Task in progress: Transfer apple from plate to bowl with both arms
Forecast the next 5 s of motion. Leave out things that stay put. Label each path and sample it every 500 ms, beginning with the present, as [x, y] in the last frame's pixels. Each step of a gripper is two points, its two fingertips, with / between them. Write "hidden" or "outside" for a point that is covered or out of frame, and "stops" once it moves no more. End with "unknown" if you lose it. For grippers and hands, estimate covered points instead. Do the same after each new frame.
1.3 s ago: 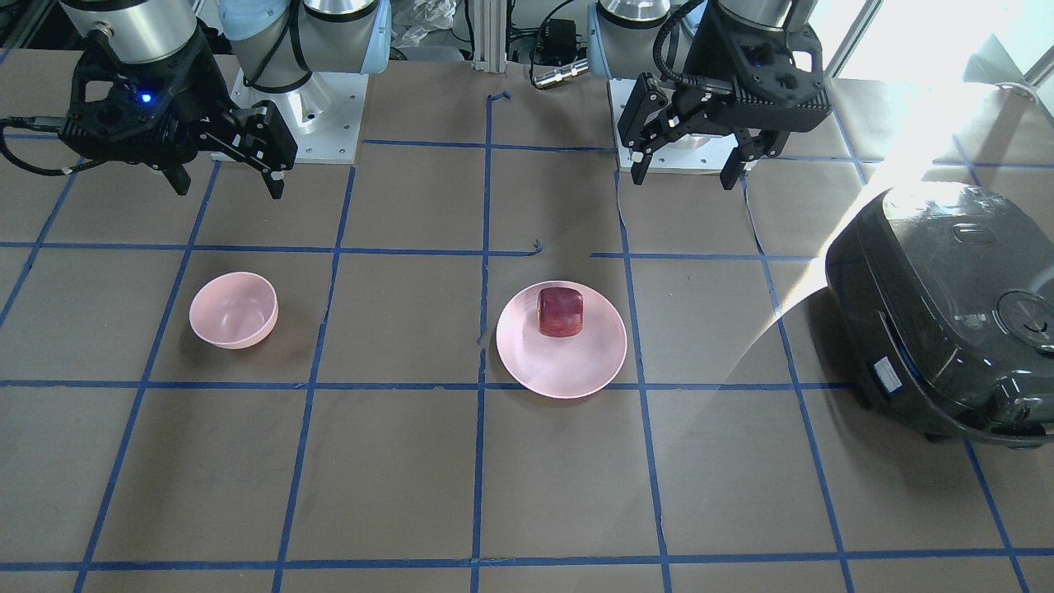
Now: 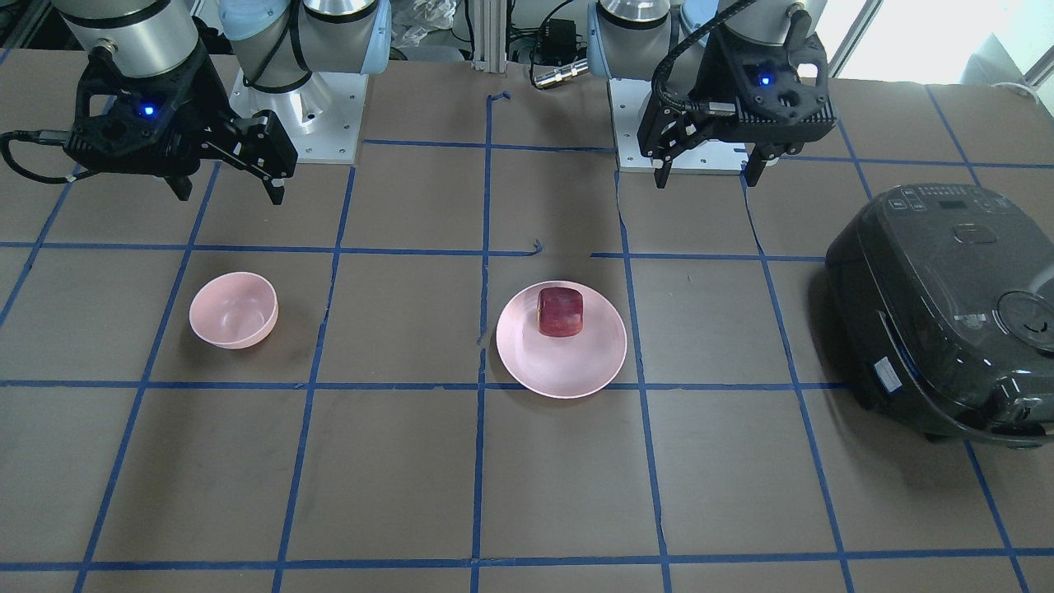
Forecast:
small pink bowl: [234, 310] [234, 310] [234, 310] [234, 310] [234, 310] [234, 310] [234, 310] [238, 309] [244, 309] [255, 308] [296, 310]
robot's left gripper: [743, 183]/[662, 186] [743, 183]/[662, 186] [728, 220]/[651, 227] [647, 288]/[581, 302] [595, 315]/[536, 328] [588, 317]/[533, 324] [582, 313]/[535, 316] [581, 319]/[538, 323] [594, 319]/[545, 330] stops
robot's right gripper: [277, 199]/[192, 195] [278, 199]/[194, 196] [266, 201]/[182, 195] [260, 204]/[176, 197] [173, 245]/[95, 227] [151, 300]/[86, 279] [211, 300]/[153, 288] [244, 304]/[192, 295] [237, 305]/[216, 301] [232, 305]/[226, 304] [281, 305]/[277, 304]

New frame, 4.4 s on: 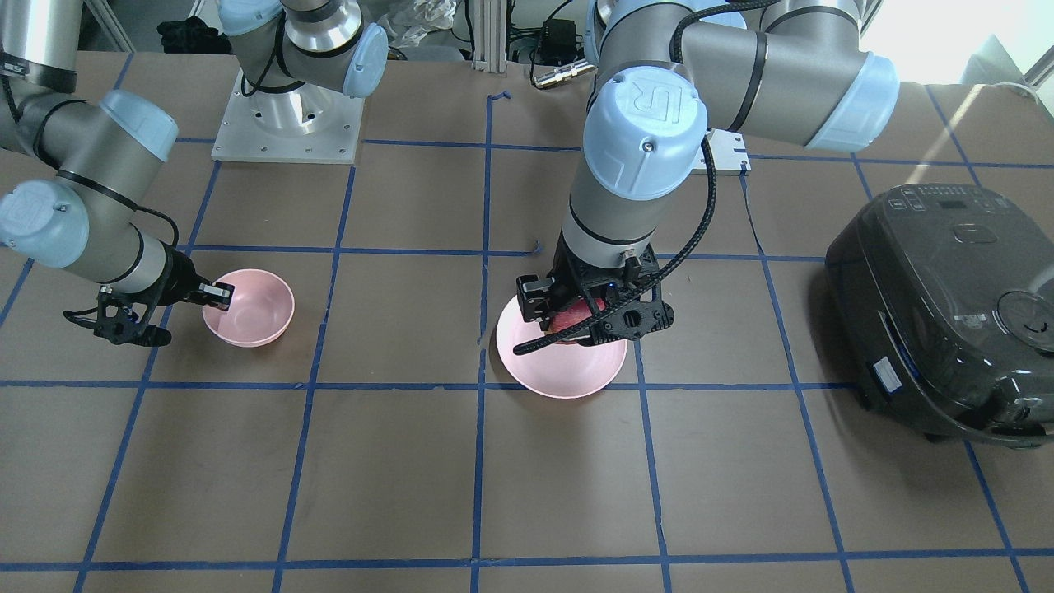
dark red apple: [571, 315] [570, 317] [552, 317] [531, 317] [495, 318] [448, 322] [415, 324] stops
small pink bowl: [249, 308] [290, 309] [341, 315] [393, 322] [415, 325] stops
robot's left gripper: [597, 310]/[546, 323] [596, 312]/[545, 325] [578, 309]/[529, 326] [552, 303]/[505, 323] [503, 299]/[459, 321] [435, 303]/[396, 325] [433, 308]/[390, 331] [467, 320]/[406, 337] [538, 240]/[459, 244] [654, 182]/[575, 177] [703, 220]/[619, 212]
robot's right gripper: [229, 305]/[224, 303] [269, 305]/[265, 304] [357, 307]/[352, 306] [389, 312]/[385, 311] [383, 321]/[346, 312] [297, 327]/[242, 310] [229, 320]/[163, 301] [207, 309]/[135, 290] [221, 267]/[142, 251] [278, 232]/[195, 224] [297, 218]/[217, 213]

